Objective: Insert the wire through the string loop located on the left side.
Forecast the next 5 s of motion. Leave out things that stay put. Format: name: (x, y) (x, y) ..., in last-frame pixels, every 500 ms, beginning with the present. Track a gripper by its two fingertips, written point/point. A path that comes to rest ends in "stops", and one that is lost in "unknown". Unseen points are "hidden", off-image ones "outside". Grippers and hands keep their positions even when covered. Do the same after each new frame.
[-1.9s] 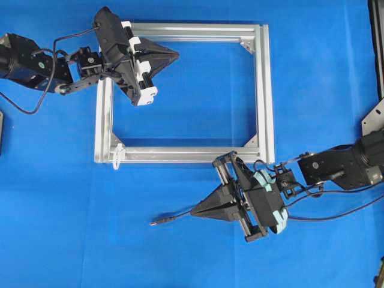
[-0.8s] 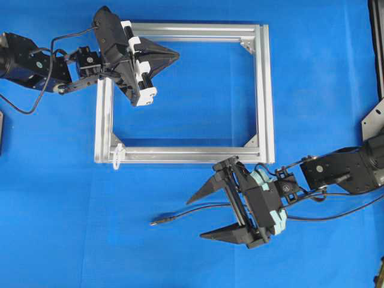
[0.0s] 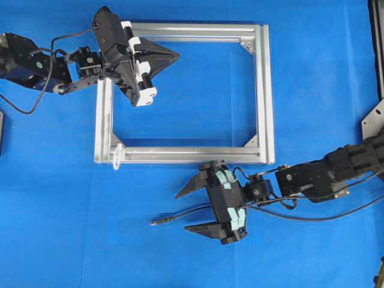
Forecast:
black wire with plug: (267, 212) (267, 212) (266, 212) (266, 212) (265, 210) (265, 209) (265, 209) (265, 209) (266, 204) (265, 184) (266, 179)
robot's right gripper: (186, 233)/(177, 196) (185, 227)/(179, 201) (183, 214)/(183, 213) (181, 214)/(181, 214) (182, 214)/(182, 214) (182, 214)/(182, 214) (182, 214)/(182, 214) (183, 214)/(182, 213) (182, 207)/(182, 206) (184, 164)/(184, 163) (185, 160)/(185, 159)

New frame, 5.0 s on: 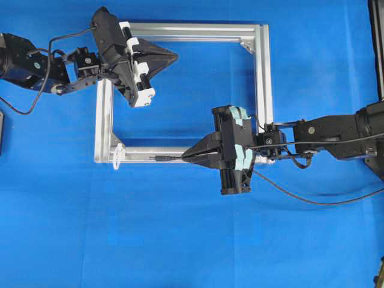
black wire with plug: (266, 179) (259, 180) (251, 181) (251, 181) (251, 181) (251, 181) (251, 181) (247, 181) (236, 181) (232, 182) (232, 182)
robot's left gripper: (178, 54)/(178, 57) (178, 54)/(178, 57) (178, 54)/(178, 57) (178, 54)/(178, 57) (178, 54)/(178, 57) (178, 54)/(178, 57) (178, 55)/(178, 57) (178, 54)/(178, 57) (178, 54)/(178, 57) (178, 55)/(179, 57) (159, 58)/(160, 60)
robot's right gripper: (185, 160)/(185, 159) (170, 162)/(170, 162) (154, 158)/(154, 158) (154, 158)/(154, 157) (154, 158)/(154, 158) (154, 158)/(154, 158) (154, 159)/(154, 158) (147, 160)/(147, 159) (126, 157)/(126, 156) (116, 157)/(116, 156) (117, 157)/(117, 156)

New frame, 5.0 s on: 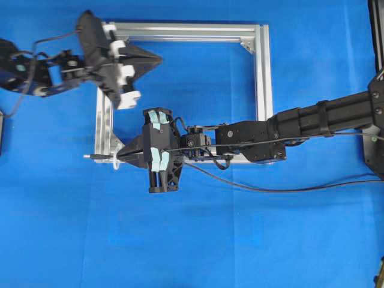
robot's left gripper: (159, 58)/(160, 60) (102, 76)/(103, 79) (84, 91)/(84, 93) (80, 152)/(79, 155) (83, 155)/(83, 158) (89, 130)/(81, 171) (106, 132)/(102, 171) (109, 134)/(105, 172) (108, 137)/(104, 172) (107, 153)/(106, 159) (107, 153)/(106, 159)
robot's right gripper: (117, 157)/(117, 156) (117, 157)/(117, 156) (117, 157)/(117, 156) (117, 157)/(117, 156) (117, 157)/(117, 156) (117, 157)/(117, 156) (117, 157)/(117, 156) (117, 157)/(117, 156) (117, 156)/(117, 156) (118, 155)/(118, 155) (118, 166)/(119, 146)

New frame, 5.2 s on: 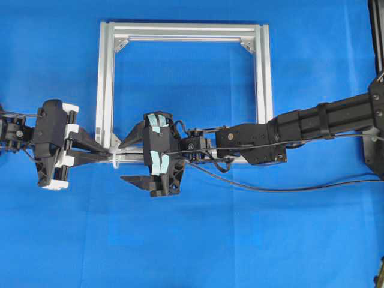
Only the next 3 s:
black wire with plug: (232, 182) (228, 182) (211, 186) (201, 181) (201, 182) (205, 182) (210, 182)
robot's left gripper: (106, 153)/(106, 159) (98, 152)/(97, 158) (57, 149)/(56, 155) (38, 147)/(37, 153) (39, 148)/(38, 154) (42, 135)/(35, 167) (49, 133)/(41, 165)
robot's right gripper: (118, 178)/(120, 139) (126, 175)/(128, 137) (128, 176)/(130, 138) (128, 176)/(130, 138) (128, 176)/(130, 138) (128, 176)/(130, 138) (124, 174)/(126, 133)

